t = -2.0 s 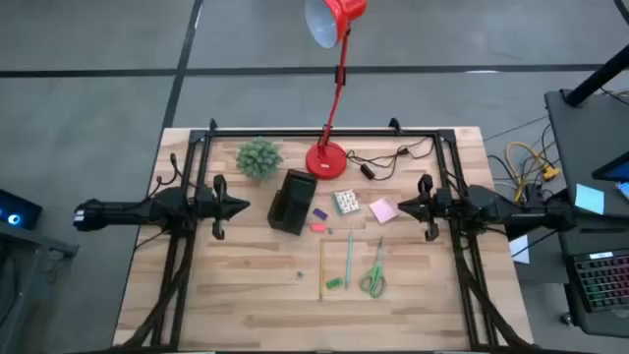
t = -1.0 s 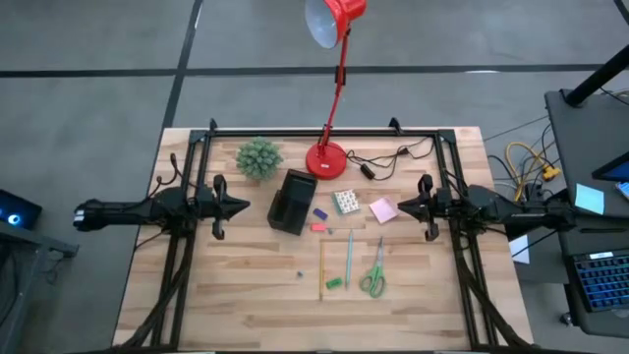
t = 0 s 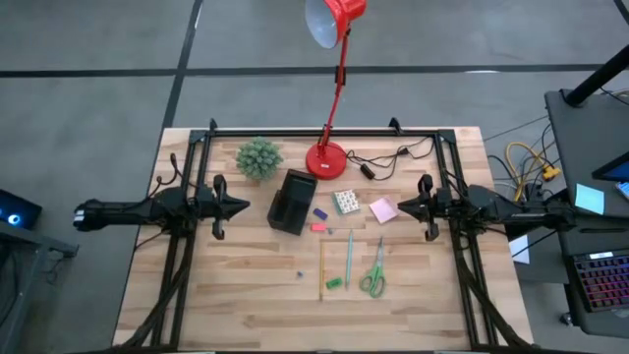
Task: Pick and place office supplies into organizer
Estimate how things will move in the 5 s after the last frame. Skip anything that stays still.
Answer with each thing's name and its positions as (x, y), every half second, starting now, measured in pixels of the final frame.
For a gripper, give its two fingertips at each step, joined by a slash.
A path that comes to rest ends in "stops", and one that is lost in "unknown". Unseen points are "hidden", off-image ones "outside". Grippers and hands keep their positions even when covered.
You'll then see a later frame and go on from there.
right gripper: (398, 205)/(398, 206) (398, 205)/(398, 206) (398, 205)/(398, 206) (398, 205)/(398, 206) (398, 205)/(398, 206) (398, 205)/(398, 206) (398, 205)/(398, 206) (398, 205)/(398, 206) (397, 199)/(397, 203) (395, 191)/(394, 198) (400, 191)/(395, 197)

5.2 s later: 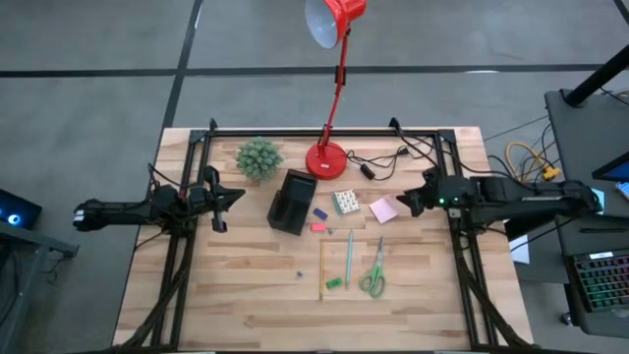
pink sticky note pad: (383, 209) (383, 209) (383, 209) (383, 209) (383, 209) (384, 210) (384, 213) (382, 215) (373, 212) (367, 209) (353, 199)
right gripper: (403, 192)/(396, 198) (403, 198)/(401, 205) (394, 195)/(400, 205) (387, 197)/(398, 206) (385, 201)/(396, 209) (386, 202)/(394, 209) (388, 204)/(393, 208) (387, 205)/(391, 208) (379, 203)/(383, 206) (374, 199)/(378, 202) (361, 189)/(364, 193)

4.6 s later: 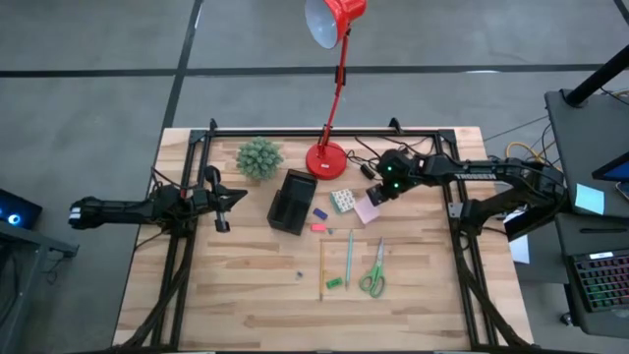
pink sticky note pad: (367, 208) (350, 197) (333, 178) (318, 182) (313, 174) (305, 176) (304, 177) (305, 179) (302, 182) stops
right gripper: (374, 199)/(377, 202) (358, 187)/(361, 191) (340, 170)/(342, 173) (326, 175)/(328, 178) (322, 169)/(323, 172) (314, 171)/(315, 174) (314, 173)/(314, 176) (315, 175)/(315, 178) (313, 179)/(313, 182) stops

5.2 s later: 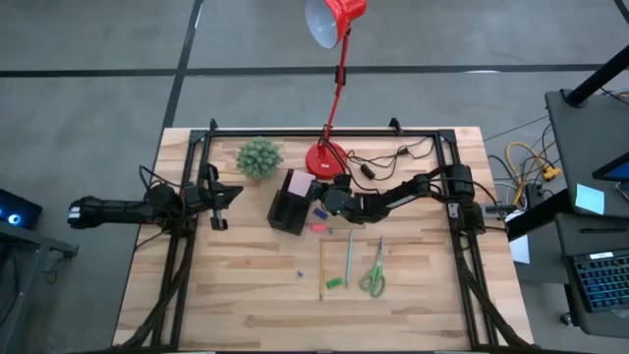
right gripper: (312, 181)/(312, 184) (312, 181)/(312, 184) (310, 181)/(312, 185) (309, 181)/(312, 187) (307, 181)/(312, 190) (305, 183)/(314, 194) (308, 186)/(319, 196) stops

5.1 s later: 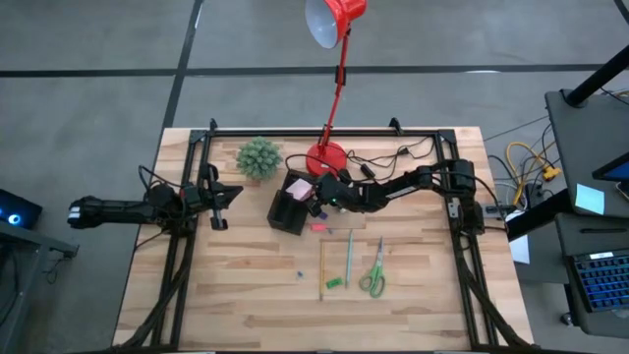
right gripper: (310, 188)/(321, 197) (313, 190)/(324, 199) (311, 190)/(321, 199) (305, 188)/(316, 197) (311, 190)/(322, 199) (316, 193)/(328, 202) (322, 197)/(335, 205) (321, 201)/(334, 209) (319, 205)/(332, 213) (317, 208)/(330, 216) (317, 210)/(329, 217)

